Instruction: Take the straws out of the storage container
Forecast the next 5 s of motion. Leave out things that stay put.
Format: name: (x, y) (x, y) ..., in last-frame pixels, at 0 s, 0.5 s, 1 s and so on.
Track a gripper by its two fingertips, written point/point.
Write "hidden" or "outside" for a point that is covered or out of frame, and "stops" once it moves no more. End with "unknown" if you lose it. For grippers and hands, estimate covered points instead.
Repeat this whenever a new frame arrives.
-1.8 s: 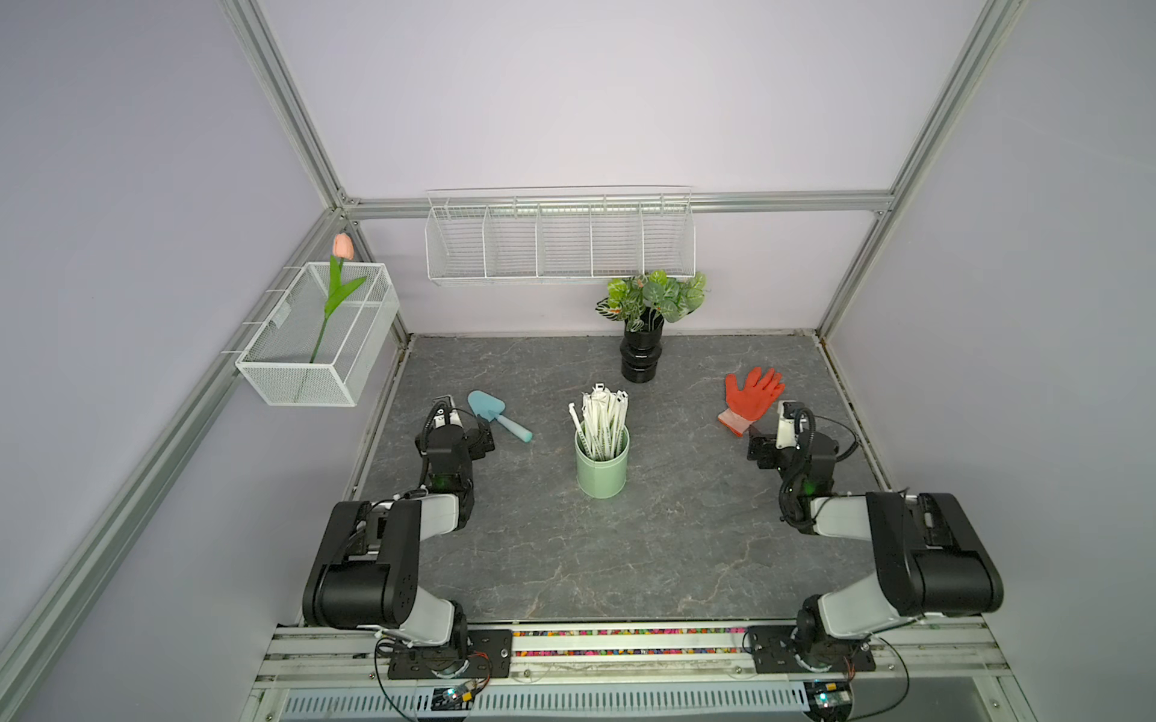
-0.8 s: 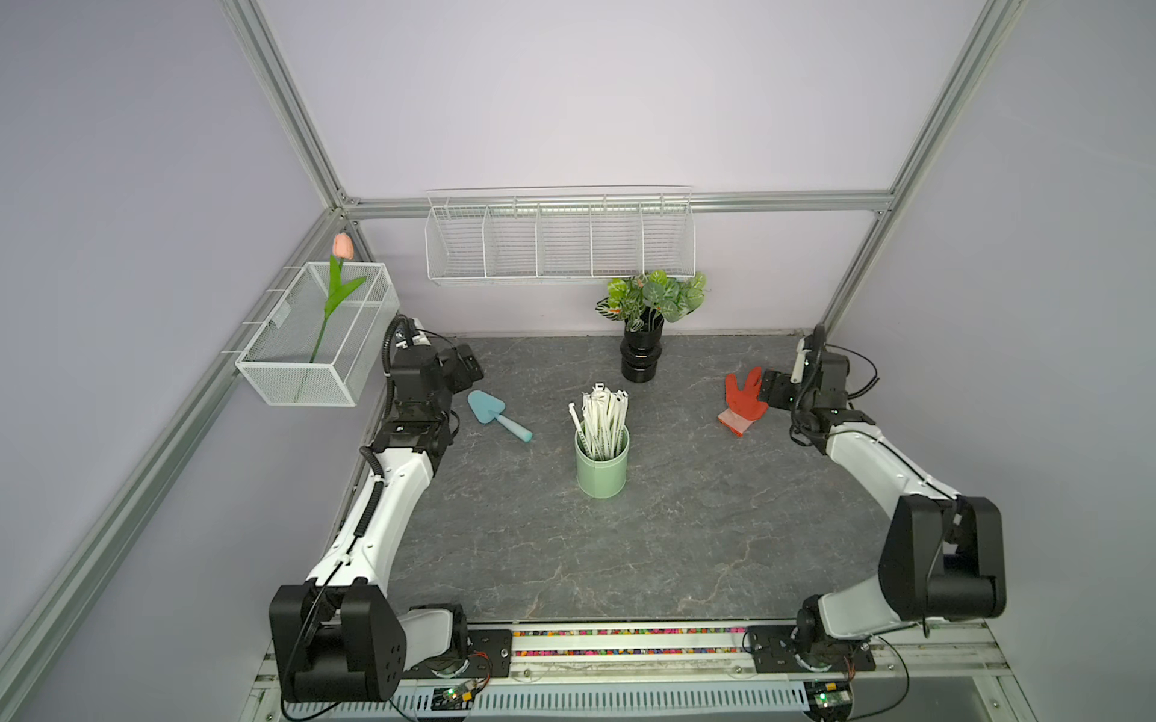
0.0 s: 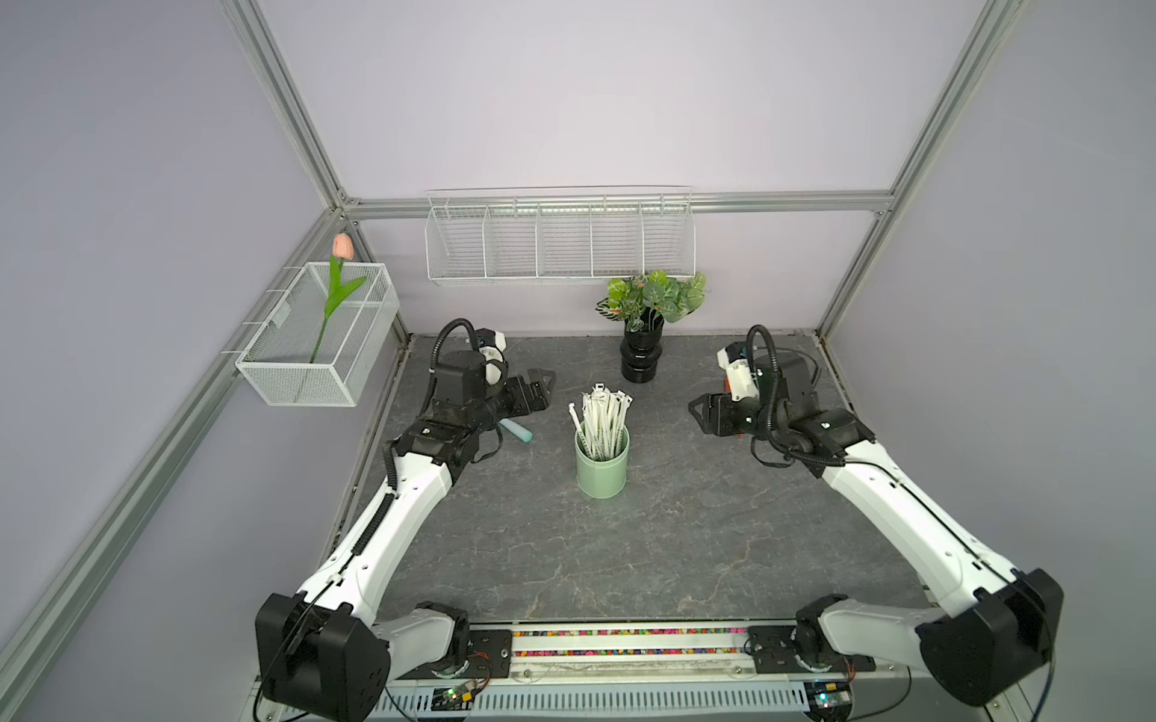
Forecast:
white paper-wrapped straw: (618, 440) (618, 440) (618, 440) (618, 440) (618, 440) (616, 439) (616, 438) (619, 433) (629, 419) (653, 383) (691, 411)
robot's right gripper: (688, 407)/(714, 404) (644, 425)/(658, 420) (629, 423)/(636, 420) (621, 421)/(629, 418) (616, 417)/(624, 414) (614, 418)/(620, 416) (620, 419)/(621, 418) (625, 411)/(626, 411) (634, 396)/(635, 396) (663, 357)/(665, 356) (698, 381)/(700, 381)

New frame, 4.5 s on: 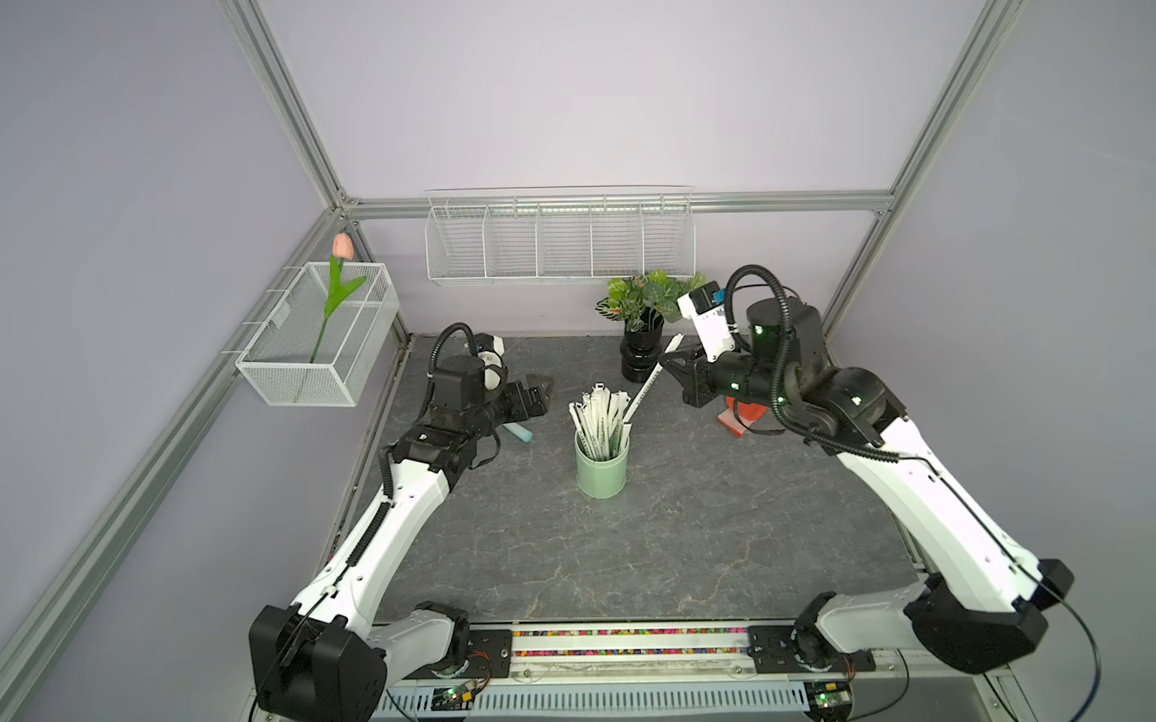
white paper-wrapped straw: (650, 381) (688, 410) (689, 482) (681, 501) stops
robot's right gripper: (660, 359)/(662, 358) (699, 374)/(701, 373) (687, 449)/(689, 449) (677, 468)/(679, 468) (674, 467)/(679, 468) (675, 463)/(682, 463) (652, 416)/(665, 412) (627, 425)/(641, 421) (618, 422)/(629, 418) stops

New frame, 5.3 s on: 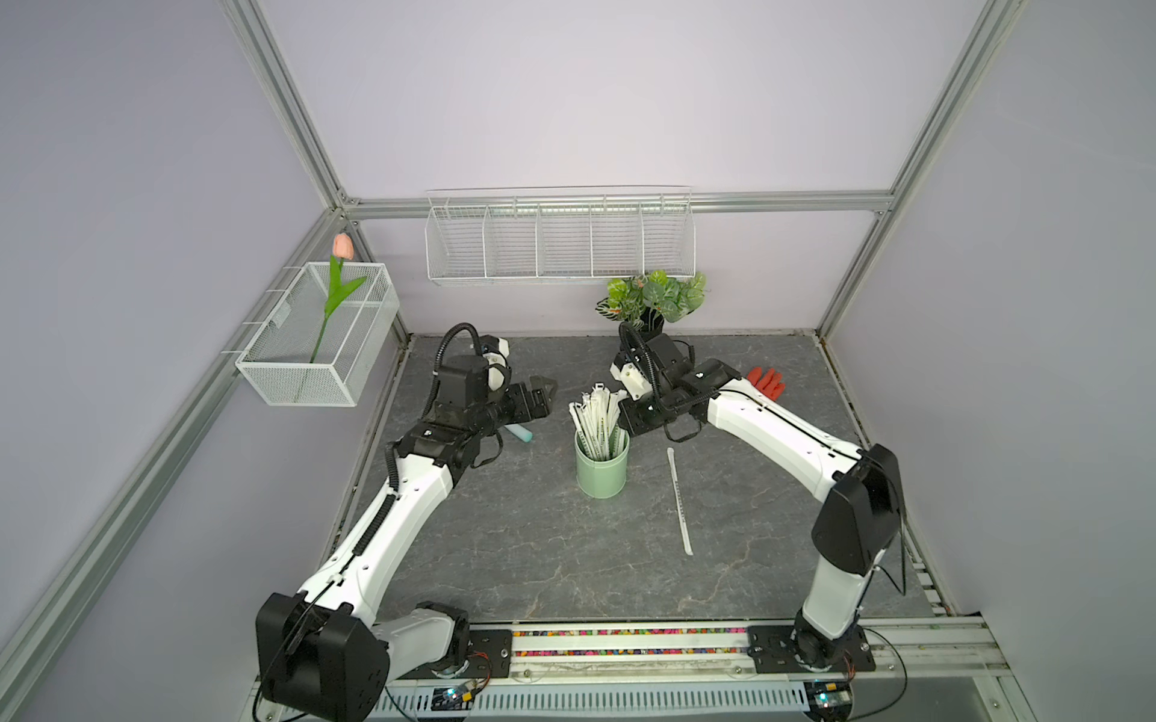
white paper-wrapped straw: (612, 437) (612, 437) (618, 427) (632, 393) (699, 435) (710, 491) (705, 502) stops
robot's right gripper: (619, 424)/(623, 423) (618, 422)/(622, 420) (620, 404)/(623, 403) (641, 367)/(644, 365) (701, 407)/(704, 407) (709, 459)/(711, 458) (694, 467)/(697, 467) (692, 469)/(695, 469) (691, 468)/(694, 468) (687, 466)/(692, 466) (688, 457)/(696, 458)

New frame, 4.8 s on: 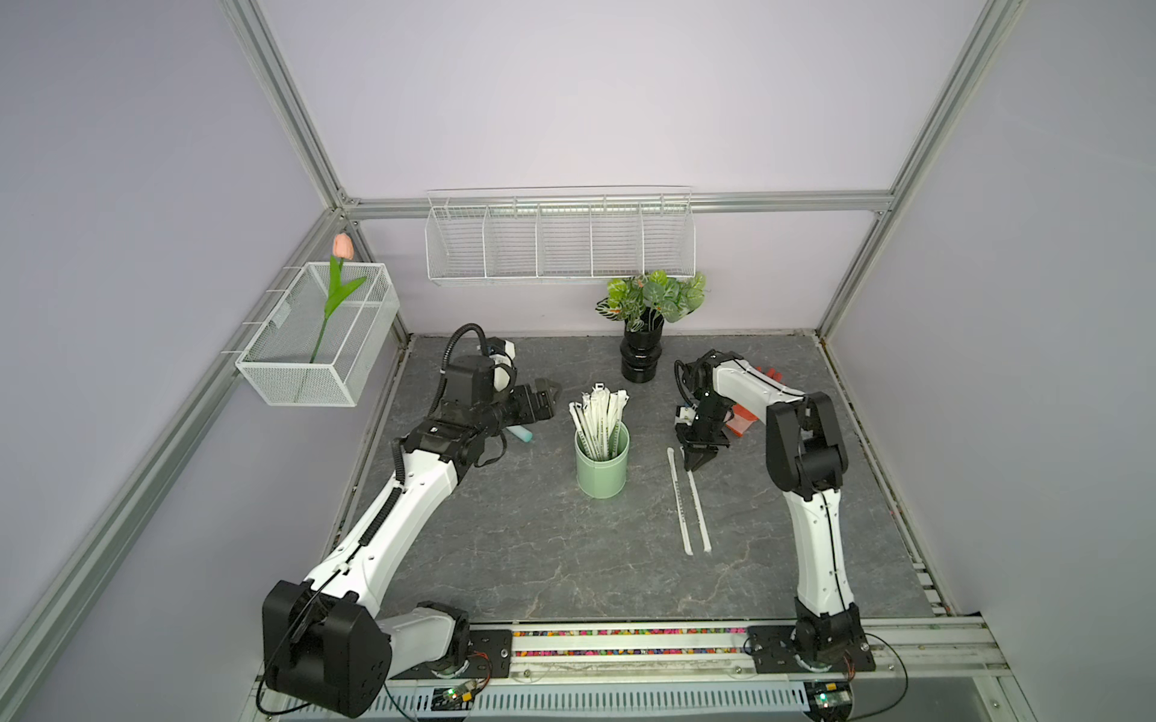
white paper-wrapped straw: (610, 437) (610, 437) (610, 437) (610, 437) (610, 437) (610, 437) (610, 437) (616, 434) (624, 416) (655, 420) (705, 459)
robot's left gripper: (519, 395)/(560, 388) (520, 395)/(561, 388) (520, 395)/(561, 388) (520, 395)/(561, 388) (520, 395)/(561, 388) (520, 395)/(561, 389) (529, 397)/(570, 393) (541, 404)/(584, 406) stops
robot's right gripper: (687, 470)/(693, 470) (684, 422)/(695, 421) (636, 429)/(648, 425) (618, 420)/(630, 415) (611, 413)/(622, 409) (613, 416)/(619, 414) (613, 418)/(616, 416) (620, 415)/(622, 414) (628, 390)/(632, 388) (658, 383)/(661, 381) (710, 430)/(713, 430)

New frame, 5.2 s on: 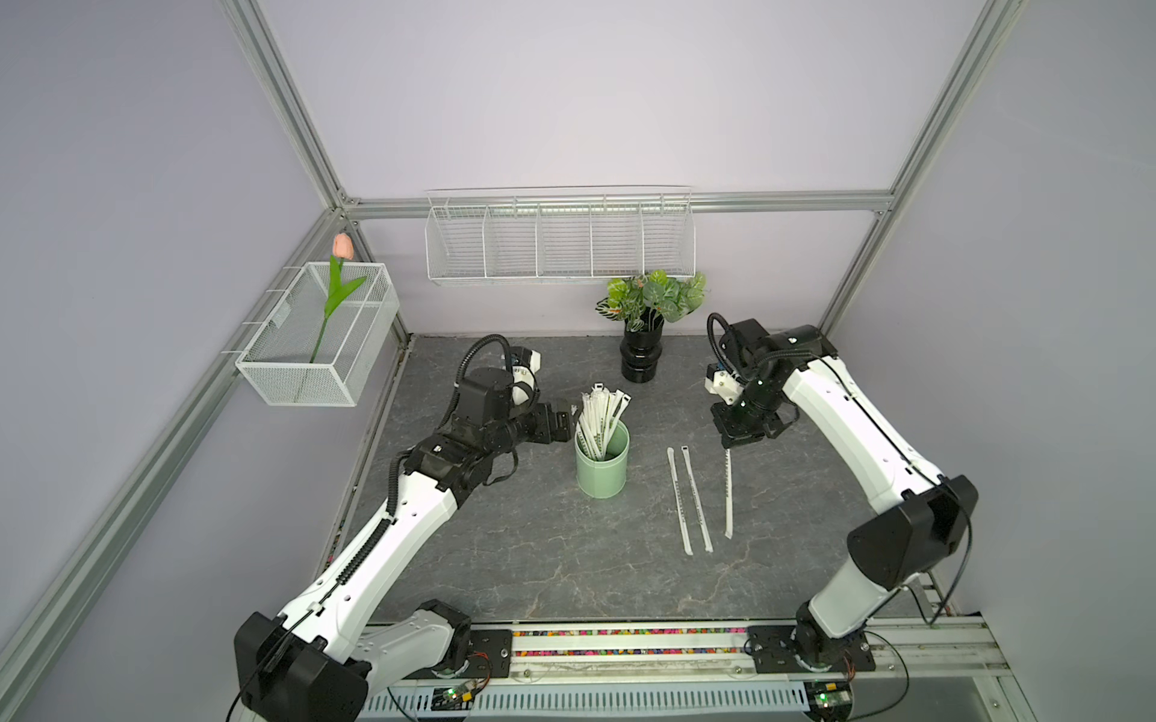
white paper-wrapped straw: (728, 482) (726, 505) (721, 498) stops
robot's right gripper: (725, 447)/(727, 446) (720, 466)/(722, 466) (711, 463)/(713, 462) (708, 462)/(712, 462) (706, 464)/(711, 463) (705, 463)/(713, 462) (683, 410)/(700, 406) (625, 420)/(641, 414) (617, 417)/(629, 413) (613, 416)/(622, 414) (611, 412)/(617, 410)

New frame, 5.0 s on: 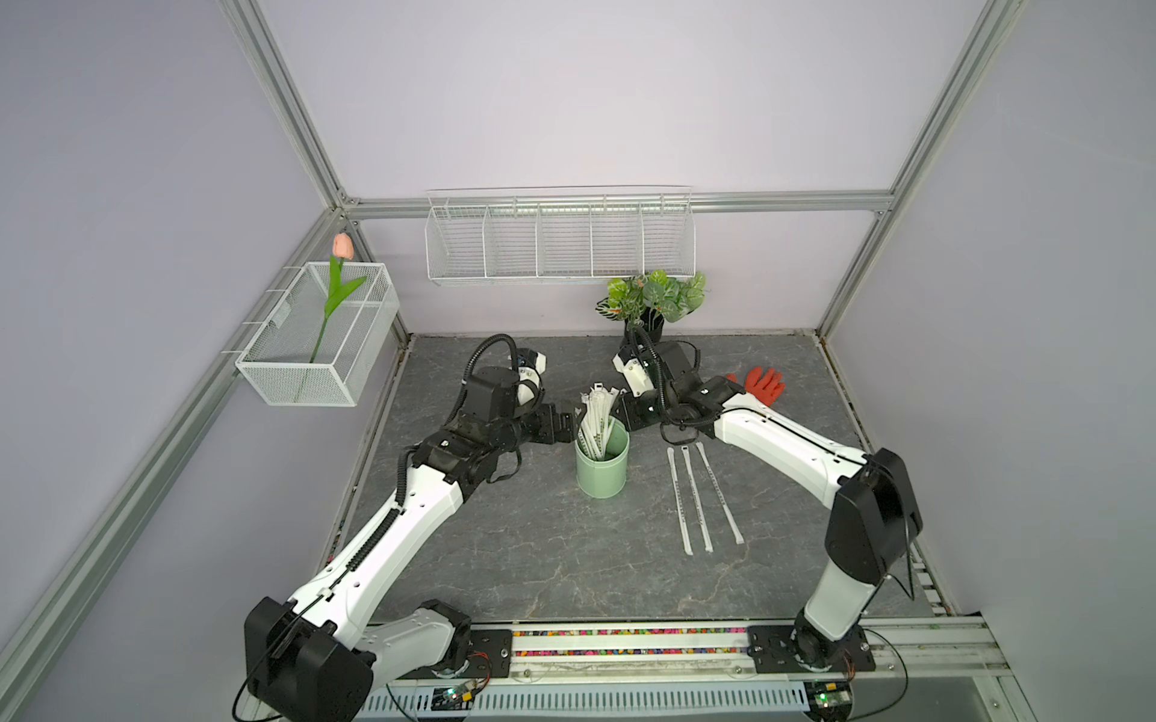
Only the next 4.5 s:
white paper-wrapped straw: (607, 437) (612, 436) (623, 421) (657, 410) (722, 437) (742, 468) (750, 501) (747, 497) stops
robot's right gripper: (611, 412)/(617, 410) (615, 415)/(618, 414) (625, 400)/(627, 399) (666, 365)/(669, 364) (736, 400)/(739, 399) (753, 454)/(756, 453) (744, 471)/(747, 470) (735, 462)/(737, 462) (726, 460)/(729, 459) (725, 462)/(730, 461)

